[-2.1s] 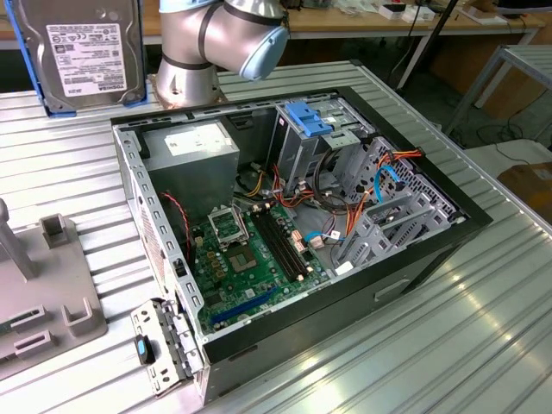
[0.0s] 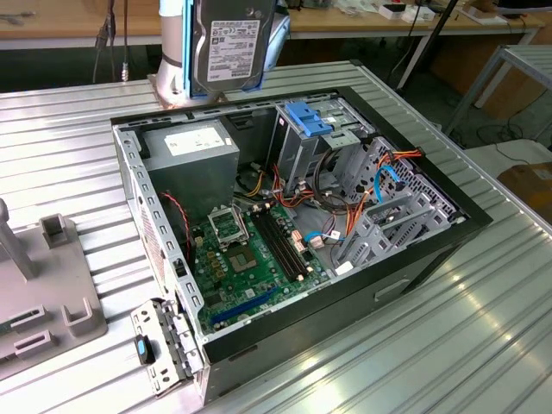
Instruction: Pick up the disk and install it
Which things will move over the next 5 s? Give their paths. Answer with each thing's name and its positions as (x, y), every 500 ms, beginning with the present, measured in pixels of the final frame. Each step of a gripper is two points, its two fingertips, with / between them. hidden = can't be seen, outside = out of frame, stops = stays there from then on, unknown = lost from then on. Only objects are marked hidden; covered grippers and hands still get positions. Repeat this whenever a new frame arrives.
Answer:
hard disk in blue caddy: (229, 30) (236, 45) (246, 60) (258, 76) (270, 92) (277, 103) (285, 112) (292, 121) (299, 124) (307, 127) (318, 128)
gripper: outside outside/(228, 8) (231, 14)/(243, 28) (244, 31)/(258, 46) (257, 47)/(272, 64) (264, 56)/(280, 73) (269, 62)/(285, 80) (276, 70)/(293, 89) (283, 79)/(301, 98) (285, 80)/(303, 99) (308, 77)/(325, 96)

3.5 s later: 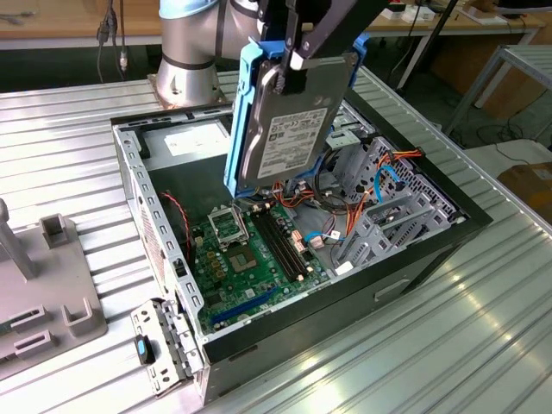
hard disk in blue caddy: (292, 121) (299, 124) (307, 127) (318, 128) (341, 123) (361, 123) (376, 132) (392, 141) (407, 149) (417, 154) (424, 156)
gripper: (276, 70)/(293, 89) (283, 79)/(301, 98) (285, 80)/(303, 99) (308, 77)/(325, 96) (331, 74)/(349, 92) (357, 73)/(376, 90) (382, 94)/(402, 113) (396, 103)/(417, 122) (415, 108)/(435, 127) (433, 112)/(454, 129) (440, 115)/(460, 132)

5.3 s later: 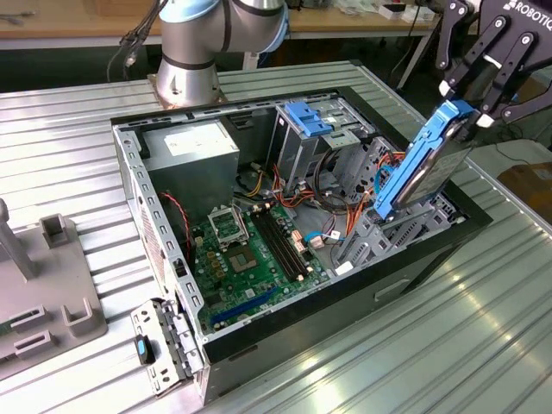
hard disk in blue caddy: (429, 157) (431, 160) (432, 162) (430, 162) (427, 163) (426, 164) stops
gripper: (443, 117)/(462, 134) (446, 121)/(465, 138) (444, 125)/(462, 141) (440, 126)/(458, 142) (438, 130)/(456, 146) (435, 130)/(452, 145) (434, 130)/(451, 145) (434, 131)/(451, 147) stops

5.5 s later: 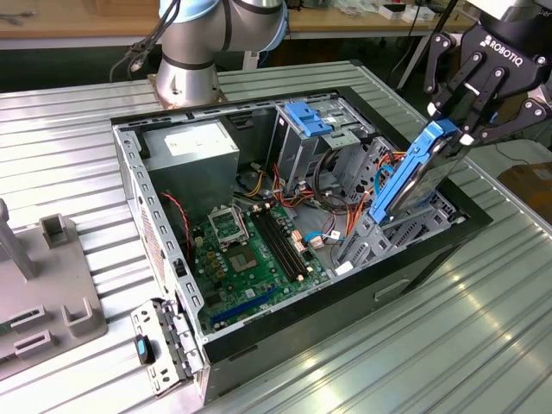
hard disk in blue caddy: (423, 168) (421, 170) (420, 171) (418, 174) (413, 181) (407, 189) (401, 198) (399, 201) (391, 213) (379, 230) (379, 230)
gripper: (431, 134)/(448, 149) (430, 135)/(447, 151) (428, 138)/(444, 154) (427, 140)/(443, 156) (422, 147)/(438, 163) (415, 156)/(430, 172) (409, 165)/(424, 180) (406, 169)/(421, 185) (405, 168)/(422, 186) stops

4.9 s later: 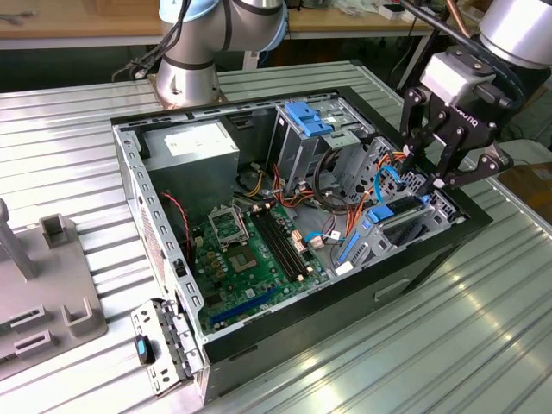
gripper: (409, 168)/(427, 187) (406, 175)/(423, 193) (404, 178)/(421, 196) (401, 181)/(418, 199) (401, 181)/(417, 199) (401, 181)/(417, 199) (401, 181)/(417, 199) (399, 179)/(416, 197) (401, 177)/(418, 194) (403, 175)/(420, 192) (408, 170)/(426, 187)

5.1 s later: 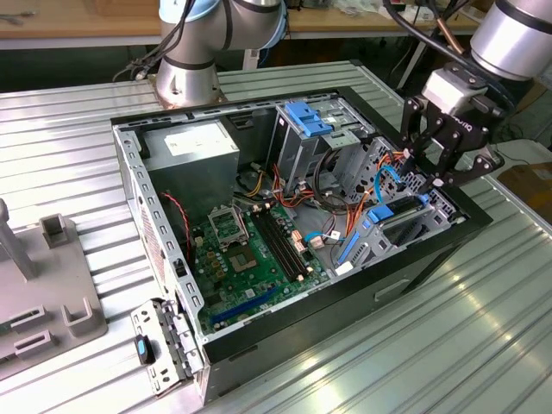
gripper: (409, 170)/(427, 186) (415, 167)/(433, 183) (418, 165)/(436, 180) (418, 164)/(437, 179) (419, 164)/(439, 177) (422, 163)/(443, 175) (422, 163)/(444, 174) (420, 160)/(442, 170) (419, 158)/(441, 168) (420, 156)/(441, 165) (418, 152)/(439, 161)

